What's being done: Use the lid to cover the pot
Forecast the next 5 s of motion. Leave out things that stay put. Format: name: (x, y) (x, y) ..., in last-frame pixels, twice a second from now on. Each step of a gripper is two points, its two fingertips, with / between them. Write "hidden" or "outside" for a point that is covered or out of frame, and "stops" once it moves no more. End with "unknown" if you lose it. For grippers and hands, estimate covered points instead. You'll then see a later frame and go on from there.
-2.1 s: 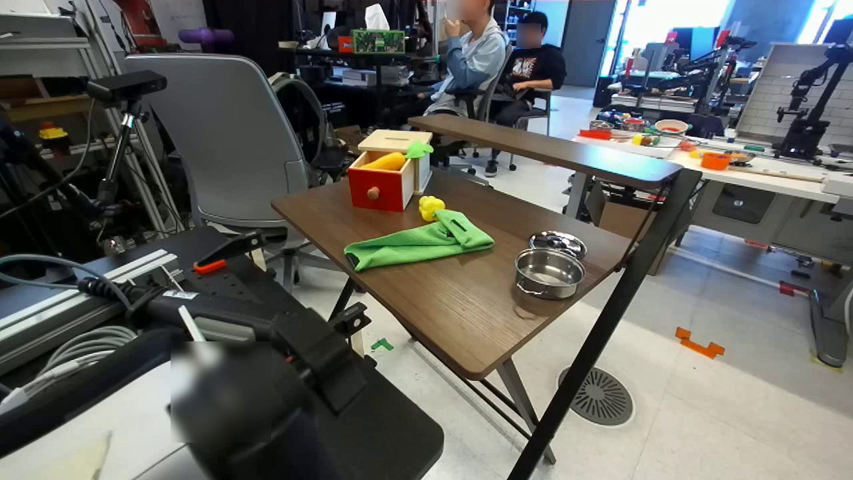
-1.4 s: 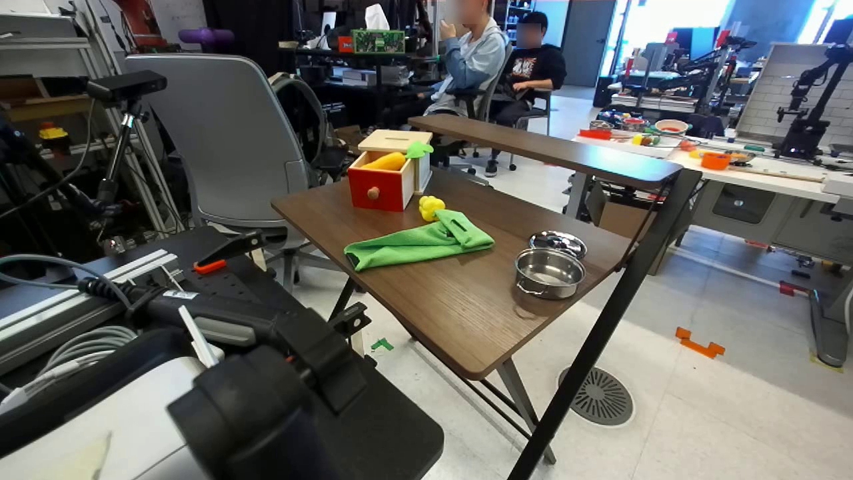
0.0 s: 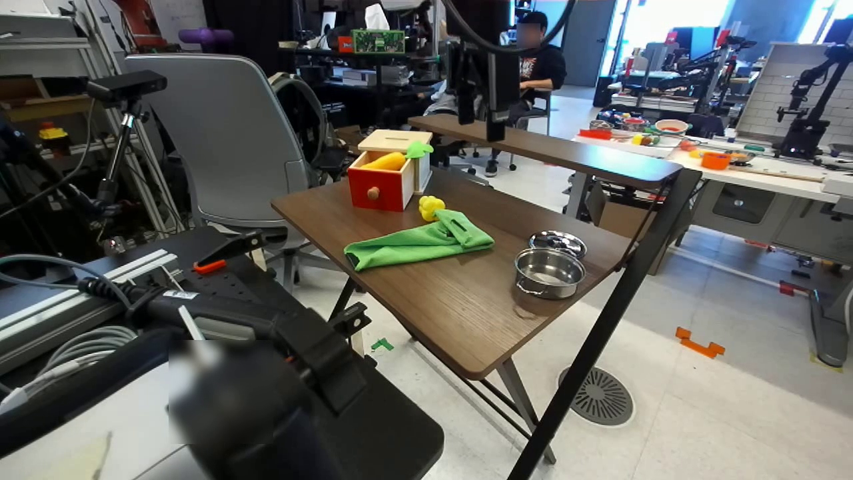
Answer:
silver pot lid: (557, 245) (557, 245) (557, 245) (557, 245) (557, 245) (557, 245) (557, 245) (557, 245) (563, 247) (573, 250) (583, 253)
gripper: (496, 141)/(468, 125) (543, 166)/(512, 150) (559, 189)/(526, 173) (565, 215)/(532, 198) (567, 226)/(535, 209) (566, 235)/(534, 218) (572, 239)/(539, 222) (559, 249)/(545, 240) (572, 254)/(547, 239) (575, 258)/(567, 254) (581, 259)/(573, 255)

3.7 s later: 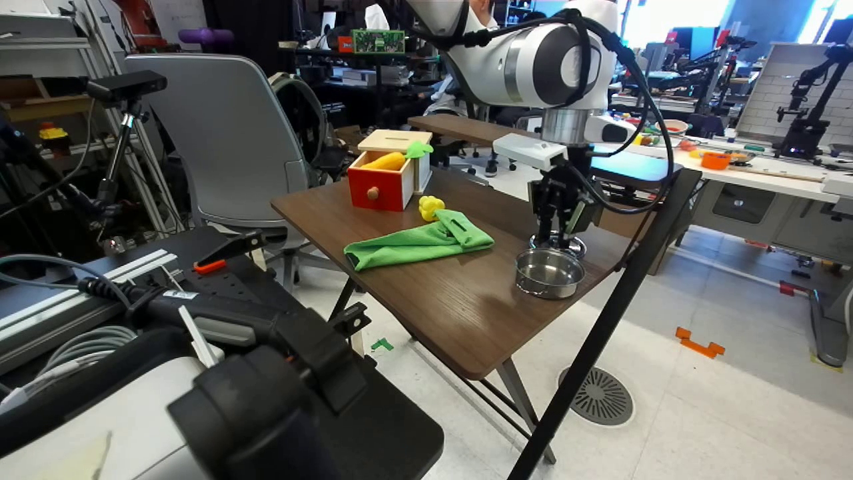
silver pot lid: (557, 245) (567, 248) (576, 251) (585, 251) (579, 225) (563, 211) (547, 208) (528, 226) (525, 250) (532, 261) (543, 262)
gripper: (562, 252)/(545, 242) (572, 256)/(552, 245) (577, 260)/(570, 256) (585, 253)/(577, 249) (581, 225)/(574, 222) (564, 213)/(557, 210) (548, 206)/(541, 204) (526, 227)/(518, 223) (522, 255)/(515, 250) (528, 263)/(521, 258) (540, 263)/(533, 258)

